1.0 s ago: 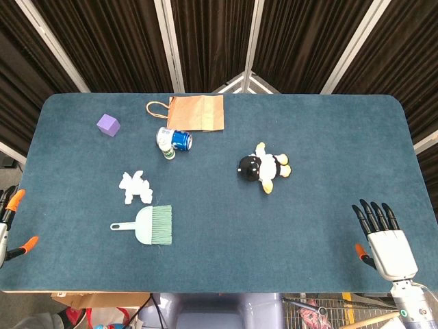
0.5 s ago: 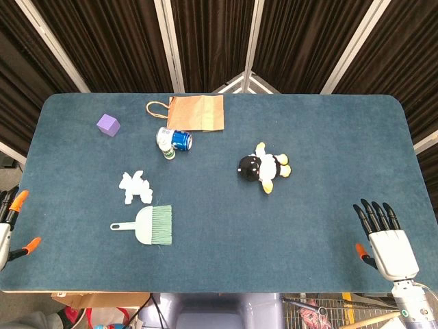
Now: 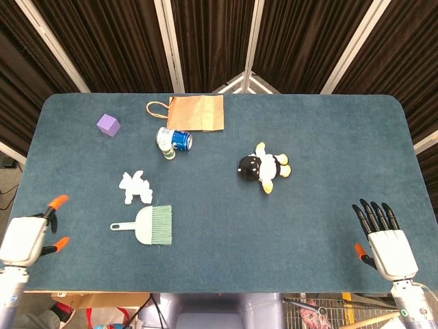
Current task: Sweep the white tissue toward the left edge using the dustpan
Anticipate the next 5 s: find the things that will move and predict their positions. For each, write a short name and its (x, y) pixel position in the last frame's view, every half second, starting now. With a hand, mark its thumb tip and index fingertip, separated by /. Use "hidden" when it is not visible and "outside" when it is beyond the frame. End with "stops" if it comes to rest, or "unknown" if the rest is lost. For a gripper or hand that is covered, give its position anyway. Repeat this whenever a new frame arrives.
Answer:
mint green hand brush: (149, 225) (149, 225) (149, 225) (149, 225) (153, 222) (168, 210) (166, 196) (124, 186) (82, 174) (137, 199) (116, 195)
crumpled white tissue: (135, 186) (135, 186) (135, 186) (135, 186) (135, 186) (135, 186) (134, 186) (124, 185) (91, 184) (93, 184) (95, 184)
small white tissue wad: (146, 197) (146, 197) (146, 197) (146, 197) (146, 197) (146, 197) hidden hidden (133, 199) (133, 199) (132, 192)
left robot hand: (68, 239)/(67, 197) (101, 233)/(102, 220) (119, 231)/(120, 220) (127, 231)/(128, 221) (131, 227)/(132, 219) (145, 210)/(145, 201) (143, 195)/(145, 187) (101, 189)/(102, 180) (56, 179)/(55, 171) (113, 199)/(113, 191) (92, 196)/(93, 188)

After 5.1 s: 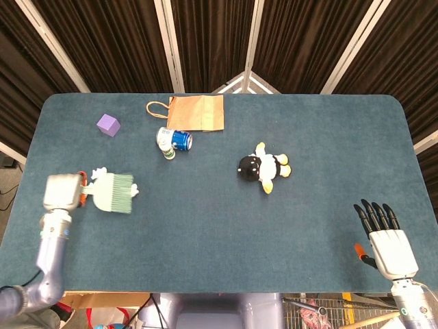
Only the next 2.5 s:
mint green hand brush: (108, 193) (81, 167) (127, 193) (90, 186) (67, 177) (117, 199)
small white tissue wad: (132, 190) (127, 185) hidden (114, 181) (108, 178) (111, 175)
left robot hand: (84, 195)/(85, 186) (53, 174)/(52, 164) (103, 195)/(104, 187) (64, 191)/(64, 182) (40, 185)/(39, 175) (91, 202)/(91, 192)

